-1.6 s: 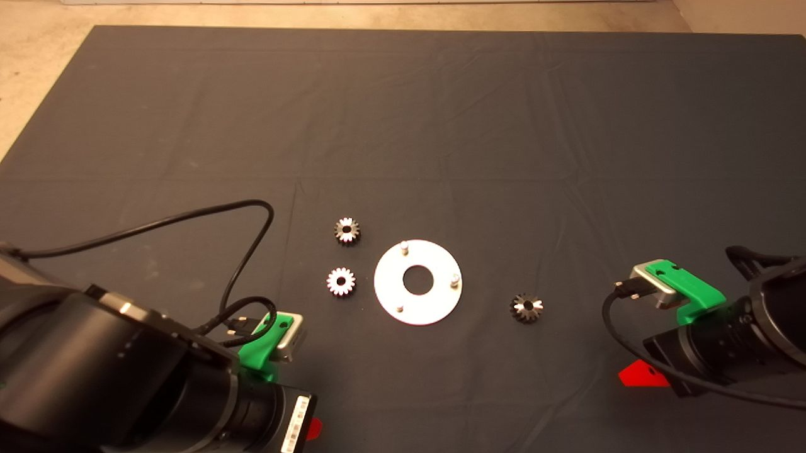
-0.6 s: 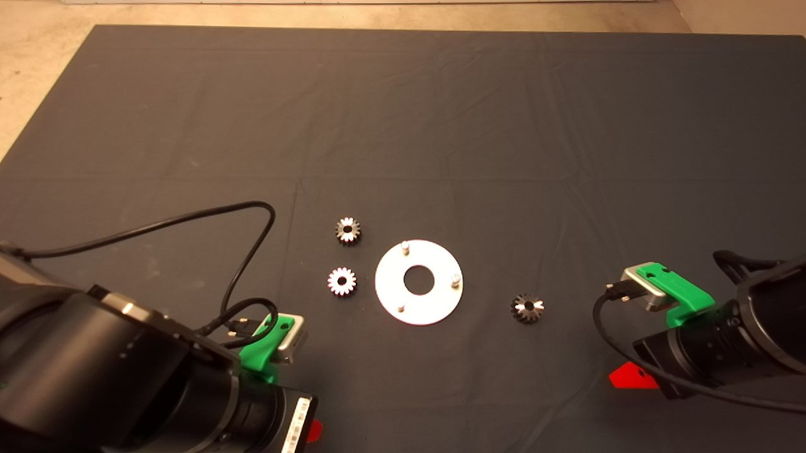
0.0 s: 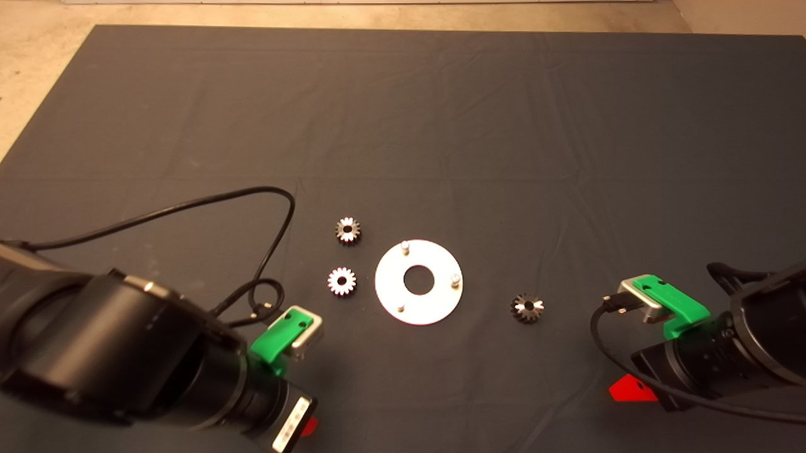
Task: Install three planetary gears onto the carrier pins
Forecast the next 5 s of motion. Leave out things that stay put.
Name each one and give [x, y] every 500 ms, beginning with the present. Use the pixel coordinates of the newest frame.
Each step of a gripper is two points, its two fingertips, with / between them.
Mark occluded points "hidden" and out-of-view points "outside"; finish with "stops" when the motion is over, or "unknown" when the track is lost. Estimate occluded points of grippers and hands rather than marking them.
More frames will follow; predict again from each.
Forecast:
robot's left gripper: [274, 404]/[307, 423] [304, 332]/[332, 348] [309, 305]/[335, 321] [317, 291]/[343, 307] [324, 287]/[349, 303] [324, 277]/[350, 293] [325, 275]/[350, 290] [326, 279]/[351, 294] [330, 282]/[351, 295] [334, 284]/[352, 294] [337, 283]/[353, 293]
robot's right gripper: [617, 391]/[657, 378] [617, 394]/[657, 381] [617, 395]/[657, 382] [617, 398]/[657, 385] [617, 399]/[657, 385] [617, 403]/[656, 390] stops

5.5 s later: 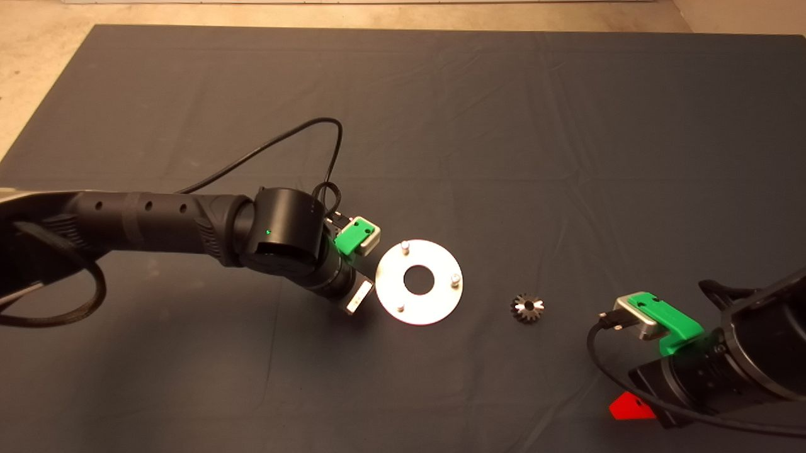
robot's left gripper: [340, 286]/[354, 295] [344, 294]/[355, 303] [352, 285]/[363, 294] [377, 313]/[388, 324] [392, 312]/[402, 323] [396, 312]/[405, 322] [397, 317]/[406, 326] [397, 312]/[406, 322] [397, 311]/[406, 321] [397, 311]/[406, 320] [400, 294]/[409, 303]

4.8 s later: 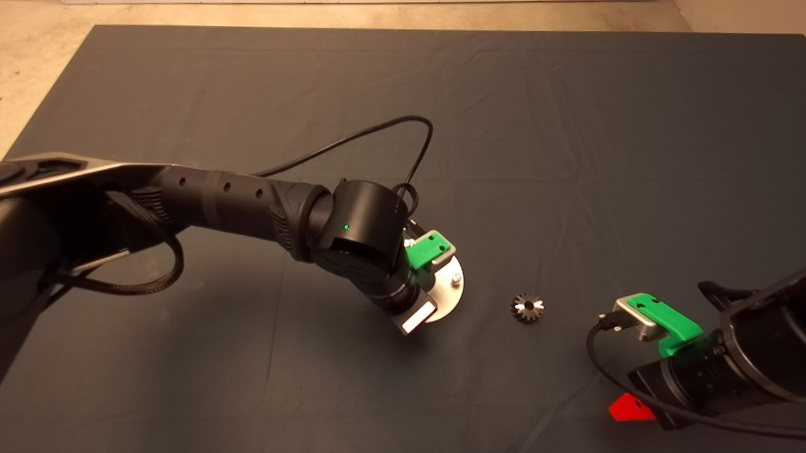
robot's left gripper: [399, 303]/[408, 313] [401, 286]/[410, 296] [401, 288]/[410, 298] [397, 291]/[406, 300] [394, 298]/[403, 308] [394, 306]/[403, 315] [395, 305]/[404, 315] [395, 304]/[403, 314] [396, 300]/[405, 310] stops

